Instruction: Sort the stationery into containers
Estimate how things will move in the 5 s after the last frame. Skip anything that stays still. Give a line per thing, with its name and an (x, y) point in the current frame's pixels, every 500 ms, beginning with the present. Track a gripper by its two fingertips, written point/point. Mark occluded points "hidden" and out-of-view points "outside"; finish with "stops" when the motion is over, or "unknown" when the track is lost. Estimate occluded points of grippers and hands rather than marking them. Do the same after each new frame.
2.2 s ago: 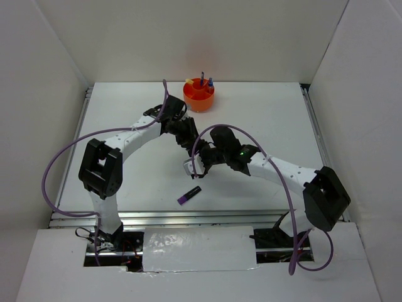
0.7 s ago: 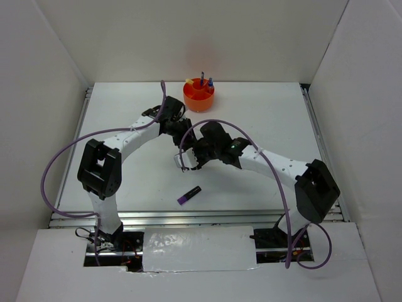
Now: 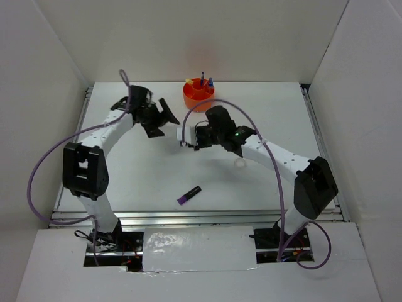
yellow-capped black highlighter: hidden (194, 71) (191, 75) hidden hidden (187, 91) stops
purple-capped black highlighter: (189, 195) (189, 195) (189, 195) (189, 195) (189, 195) (189, 195) (189, 195) (188, 179) (185, 153) (186, 162) (188, 164)
robot's left gripper: (165, 134)/(179, 123) (141, 124)/(155, 113) (141, 130)/(155, 118) (142, 132)/(155, 121) (146, 134)/(160, 133) (187, 175)/(195, 188) (194, 186)/(200, 194) (192, 178)/(197, 182) (185, 141)/(189, 138) (187, 155)/(190, 151) (190, 158)/(194, 154)
robot's right gripper: (191, 139)/(191, 135) (189, 67)/(192, 65) (188, 73)/(190, 71) (185, 85)/(187, 84) (181, 90)/(191, 84) (236, 75)/(252, 68) (260, 122)/(277, 115) (256, 134)/(271, 124) (214, 161)/(215, 143) (195, 173)/(187, 159) (187, 172)/(183, 167)

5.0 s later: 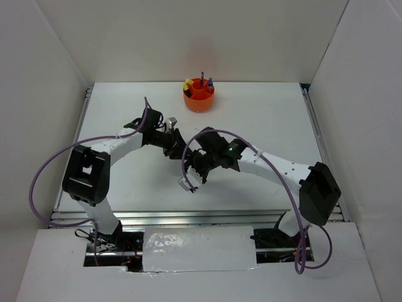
purple-capped black highlighter: (188, 164) (184, 134) (184, 83) (188, 77) (190, 78) (189, 81) (188, 86) (187, 91) stops
robot's left gripper: (190, 158)/(194, 154) (162, 134)/(172, 122) (142, 117)/(151, 111) (141, 117)/(148, 112) (142, 121)/(148, 115) (142, 122)/(148, 116) (142, 127)/(149, 120) (151, 121)/(165, 122) (199, 146)/(207, 158) (230, 161)/(236, 178) (233, 158)/(240, 174)
robot's right gripper: (186, 171)/(183, 167) (183, 151)/(182, 148) (183, 73)/(187, 72) (186, 72)/(188, 71) (186, 74)/(188, 73) (186, 79)/(188, 78) (183, 83)/(191, 79) (186, 73)/(198, 68) (272, 80)/(288, 79) (291, 128)/(307, 129) (297, 132)/(312, 135)

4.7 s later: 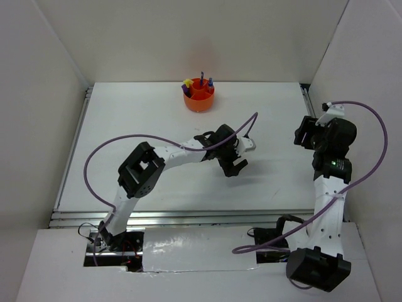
clear tape roll: (240, 164) (240, 164) hidden (223, 143) (218, 143) (215, 143) (214, 142) (213, 125) (211, 103) hidden hidden
robot's left gripper: (231, 159)/(238, 175) (235, 158)/(242, 174) (236, 160)/(241, 168) (219, 130)/(225, 139) (209, 138)/(215, 148) (210, 138)/(216, 149) (209, 137)/(215, 148) (195, 126)/(209, 142) (157, 120)/(173, 126) (154, 123)/(169, 127) (154, 126)/(168, 129)
robot's right gripper: (296, 131)/(312, 133) (298, 132)/(312, 135) (288, 137)/(304, 140) (253, 136)/(264, 139) (220, 135)/(227, 137) (216, 136)/(221, 139) (213, 138)/(216, 140) (215, 125)/(216, 125) (214, 98)/(216, 95) (205, 97)/(206, 93) (203, 96)/(203, 92)

